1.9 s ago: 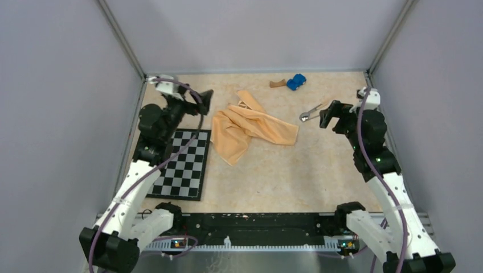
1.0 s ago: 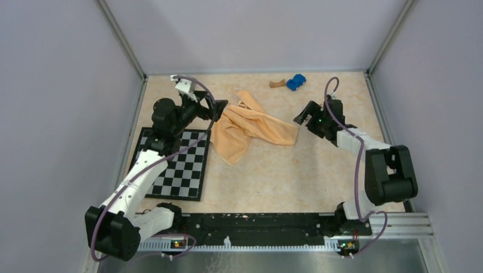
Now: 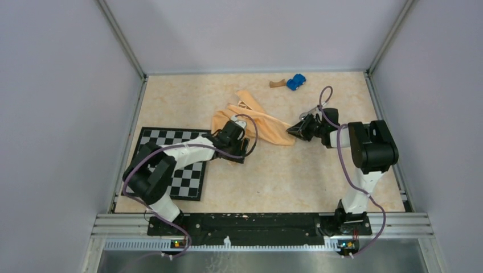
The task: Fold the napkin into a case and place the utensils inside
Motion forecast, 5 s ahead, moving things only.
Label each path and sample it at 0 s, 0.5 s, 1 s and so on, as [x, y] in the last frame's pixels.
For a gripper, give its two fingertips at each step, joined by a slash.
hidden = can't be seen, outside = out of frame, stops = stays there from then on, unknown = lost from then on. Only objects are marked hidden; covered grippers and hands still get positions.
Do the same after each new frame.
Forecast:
peach cloth napkin: [248, 127] [248, 127] [256, 136] [252, 145] [253, 132] [282, 141] [278, 143] [278, 143] [276, 143] [264, 144] [271, 178]
robot's left gripper: [230, 156]/[243, 160] [238, 153]/[238, 153] [237, 154]/[237, 154] [236, 153]/[236, 153] [194, 117]/[194, 117] [227, 146]/[227, 146] [229, 173]/[229, 173] [232, 171]/[232, 171] [229, 163]/[229, 163] [198, 145]/[198, 145] [212, 115]/[212, 115]
robot's right gripper: [288, 130]/[289, 132] [286, 131]/[288, 132] [298, 136]/[306, 143] [283, 142]/[283, 142] [311, 87]/[311, 87] [301, 84]/[311, 87] [304, 126]/[322, 131] [293, 169]/[304, 179] [298, 167]/[298, 167] [324, 134]/[324, 134] [340, 126]/[340, 126]

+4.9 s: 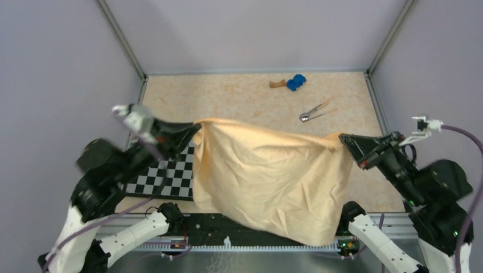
peach cloth napkin: [272, 179] [268, 171] [268, 167] [267, 164] [267, 162] stops
metal spoon with wooden handle: [315, 111] [315, 111] [315, 111] [315, 111] [314, 110] [310, 106] [308, 105] [305, 103] [301, 100] stops
slim fork with wooden handle: [320, 115] [320, 115] [320, 115] [320, 115] [319, 114] [313, 110] [310, 107] [308, 104] [306, 101] stops
robot's left gripper: [202, 122]/[202, 122] [226, 115]/[226, 115] [229, 119]/[229, 119] [232, 122]/[232, 122] [231, 109]/[239, 111] [236, 115]/[249, 116] [248, 130]/[261, 128] [248, 128]/[260, 125] [247, 129]/[260, 126] [250, 124]/[262, 120] [249, 98]/[262, 98]
robot's right gripper: [341, 132]/[341, 132] [323, 128]/[323, 128] [300, 125]/[305, 127] [312, 115]/[327, 122] [308, 107]/[321, 114] [304, 95]/[312, 106] [304, 102]/[313, 112] [291, 99]/[300, 108] [289, 93]/[298, 102] [300, 101]/[314, 106] [270, 128]/[282, 132]

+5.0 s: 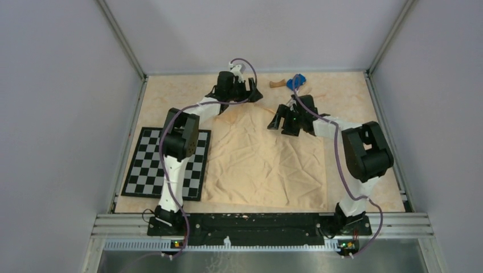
peach cloth napkin: [266, 159] [273, 141] [272, 145] [272, 148] [270, 149] [270, 151] [274, 164] stops
robot's left gripper: [249, 96]/[261, 96] [235, 115]/[249, 114] [236, 111]/[249, 108] [231, 114]/[244, 111] [223, 90]/[235, 85] [246, 122]/[259, 120] [248, 164]/[262, 161] [255, 163]/[270, 163] [256, 169]/[271, 170] [255, 165]/[270, 167] [253, 164]/[269, 166]
robot's right gripper: [269, 127]/[282, 132] [273, 108]/[286, 113] [274, 116]/[287, 121] [274, 118]/[287, 121] [274, 120]/[287, 124] [282, 137]/[296, 140] [289, 153]/[304, 156] [321, 133]/[335, 143] [326, 129]/[334, 138] [324, 129]/[330, 136] [321, 117]/[324, 124]

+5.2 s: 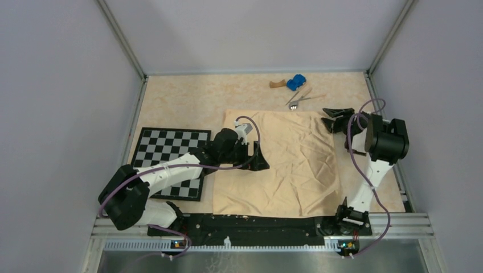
peach cloth napkin: [277, 164] [277, 161] [278, 159] [279, 154] [280, 152] [280, 152] [280, 152] [280, 152] [279, 149] [277, 144] [275, 140]
robot's left gripper: [253, 164]/[268, 166] [245, 150]/[262, 150] [244, 142]/[260, 140] [246, 134]/[261, 130] [245, 131]/[260, 128] [240, 155]/[251, 153] [237, 155]/[248, 154] [239, 156]/[251, 152] [239, 150]/[252, 144] [234, 140]/[250, 135] [236, 129]/[250, 127]
robot's right gripper: [324, 109]/[323, 117] [324, 104]/[330, 113] [309, 135]/[321, 140] [309, 122]/[321, 126] [308, 124]/[322, 128] [333, 179]/[341, 187] [342, 189]/[346, 195] [327, 158]/[333, 164] [310, 143]/[316, 147] [309, 133]/[318, 139] [333, 170]/[342, 178]

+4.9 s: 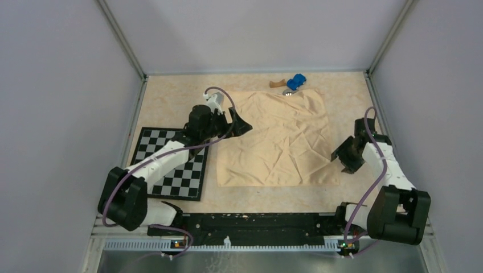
robot's left gripper: [237, 129]/[251, 127] [234, 134]/[248, 134] [232, 135]/[246, 134] [230, 141]/[244, 141] [222, 174]/[240, 169] [213, 186]/[226, 175] [217, 190]/[225, 181] [219, 190]/[226, 183] [226, 187]/[226, 187] [220, 185]/[224, 180] [211, 185]/[222, 175]
robot's right gripper: [333, 161]/[342, 170] [336, 177]/[341, 182] [335, 181]/[340, 186] [336, 182]/[337, 183] [334, 178]/[335, 178] [337, 173]/[337, 173] [334, 174]/[339, 180] [333, 173]/[341, 181] [328, 173]/[341, 186] [331, 179]/[340, 187] [334, 172]/[342, 180]

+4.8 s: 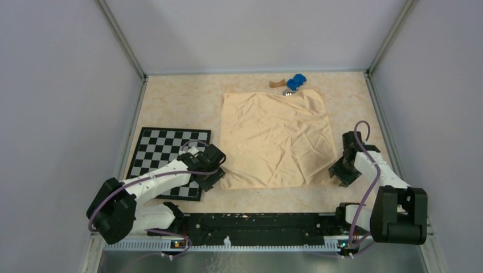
peach cloth napkin: [275, 140] [275, 140] [275, 140] [276, 140] [276, 140] [276, 140] [276, 140] [290, 143] [299, 162] [287, 170] [280, 145]
robot's left gripper: [212, 186]/[221, 177] [211, 185]/[222, 175] [209, 187]/[223, 175] [212, 188]/[223, 178] [217, 193]/[226, 184] [219, 192]/[227, 183] [224, 185]/[224, 185] [240, 142]/[240, 142] [202, 124]/[202, 124] [229, 99]/[229, 99] [238, 100]/[238, 100]
robot's right gripper: [333, 178]/[340, 185] [334, 172]/[342, 179] [335, 175]/[341, 181] [337, 175]/[337, 175] [336, 174]/[336, 174] [334, 173]/[334, 173] [332, 173]/[332, 173] [351, 125]/[351, 125] [401, 141]/[401, 141] [348, 110]/[348, 110] [331, 99]/[331, 99]

